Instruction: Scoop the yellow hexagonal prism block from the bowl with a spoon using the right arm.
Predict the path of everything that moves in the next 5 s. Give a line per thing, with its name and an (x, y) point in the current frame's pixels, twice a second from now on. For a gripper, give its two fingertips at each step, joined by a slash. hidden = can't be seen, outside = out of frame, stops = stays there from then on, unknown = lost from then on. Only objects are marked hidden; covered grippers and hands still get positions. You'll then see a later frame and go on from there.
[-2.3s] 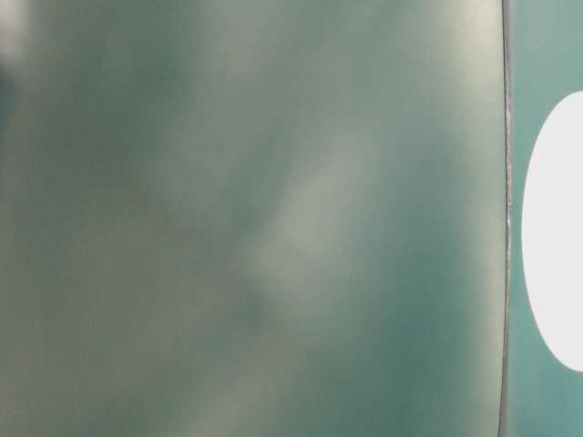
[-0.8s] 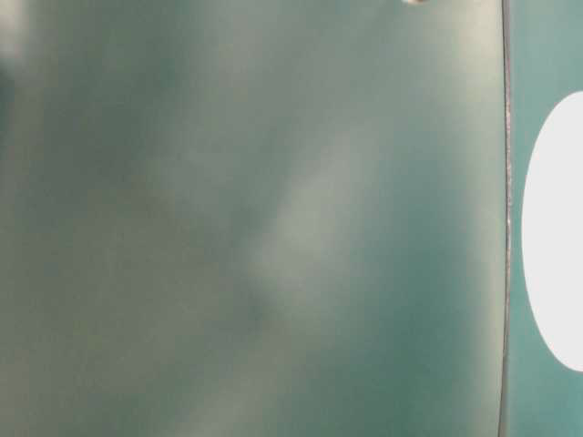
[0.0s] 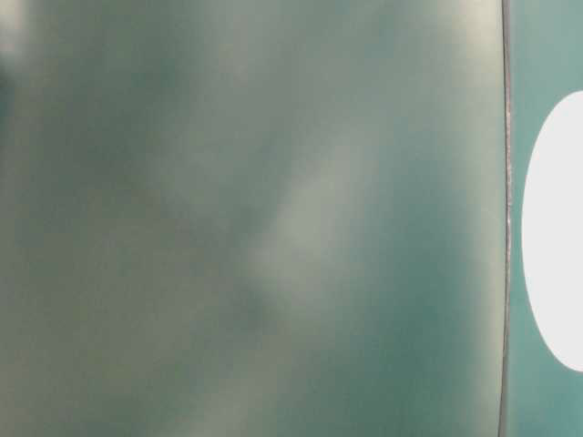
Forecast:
red plastic spoon: hidden hidden hidden hidden hidden hidden hidden (530, 66) (526, 105) (539, 133) (546, 128)
robot's right gripper: outside outside outside outside outside outside outside outside (446, 65)/(447, 72) (492, 117)/(489, 119) (499, 120)/(497, 119)

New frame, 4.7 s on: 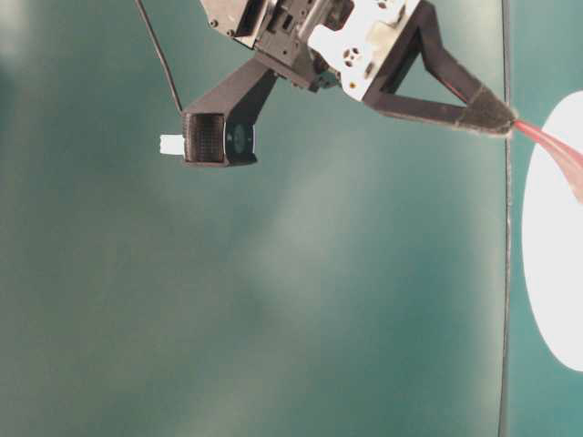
red plastic spoon: (541, 139) (549, 120) (564, 105) (556, 97) (553, 96) (547, 113) (536, 150) (535, 141) (539, 131) (542, 126) (545, 129)
white bowl: (558, 231) (558, 231) (558, 231) (555, 241) (555, 245) (557, 250) stops
robot's right gripper: (499, 120)/(495, 122) (518, 112)/(514, 111) (543, 101)/(537, 100) (560, 129)/(551, 124) (566, 133)/(556, 127) (555, 143)/(546, 137) (507, 131)/(504, 129) (515, 138)/(517, 129) (529, 138)/(527, 128) (555, 144)/(546, 133) (564, 148)/(548, 136)

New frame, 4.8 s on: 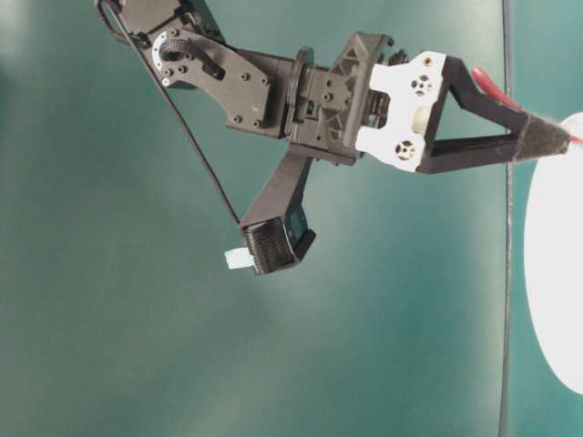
red plastic spoon: (543, 124) (549, 136) (559, 136) (564, 131) (564, 126) (565, 120) (565, 118) (565, 118) (566, 118) (544, 128) (521, 139)
robot's right gripper: (557, 144)/(544, 133) (571, 169)/(555, 155) outside/(571, 178) outside/(578, 188) (550, 208)/(538, 198) (543, 202)/(531, 193) (559, 186)/(535, 186) (568, 183)/(530, 193) outside/(556, 187) outside/(572, 186) (494, 182)/(478, 184)

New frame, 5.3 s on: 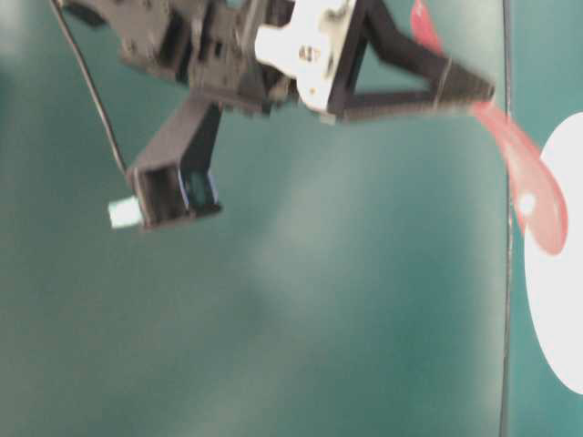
red plastic spoon: (507, 146) (565, 48) hidden hidden hidden hidden hidden hidden hidden hidden hidden
robot's right gripper: (469, 119)/(459, 124) outside outside outside outside outside outside outside outside outside outside

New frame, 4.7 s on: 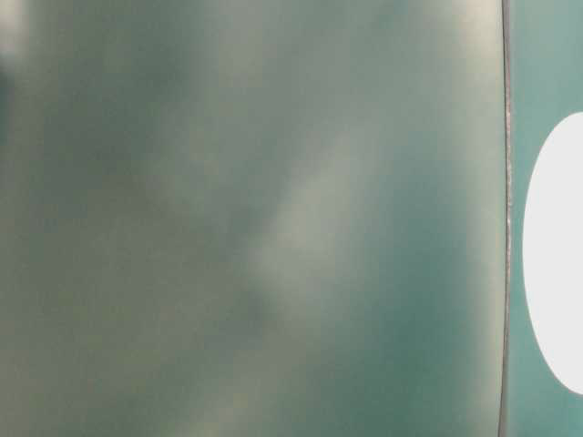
red plastic spoon: hidden hidden hidden hidden hidden hidden hidden hidden hidden (452, 87) (443, 117)
robot's right gripper: outside outside outside outside outside outside outside outside outside/(414, 12) (374, 65)/(379, 73) (345, 100)/(353, 105)

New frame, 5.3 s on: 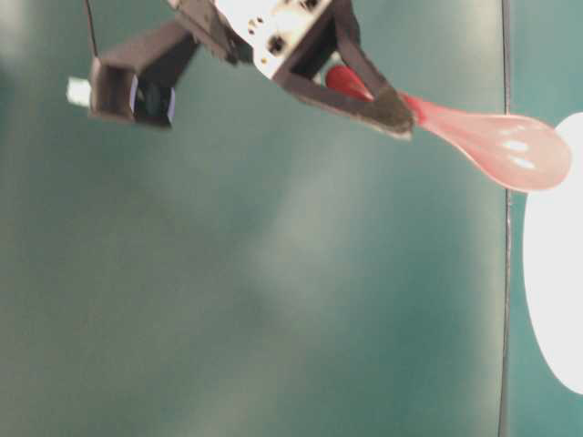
red plastic spoon: (469, 131) (464, 109) (458, 48) (554, 4) hidden hidden hidden hidden hidden hidden hidden
robot's right gripper: (378, 130)/(382, 132) (366, 147)/(370, 151) (342, 56)/(352, 66) outside outside outside outside outside outside outside outside

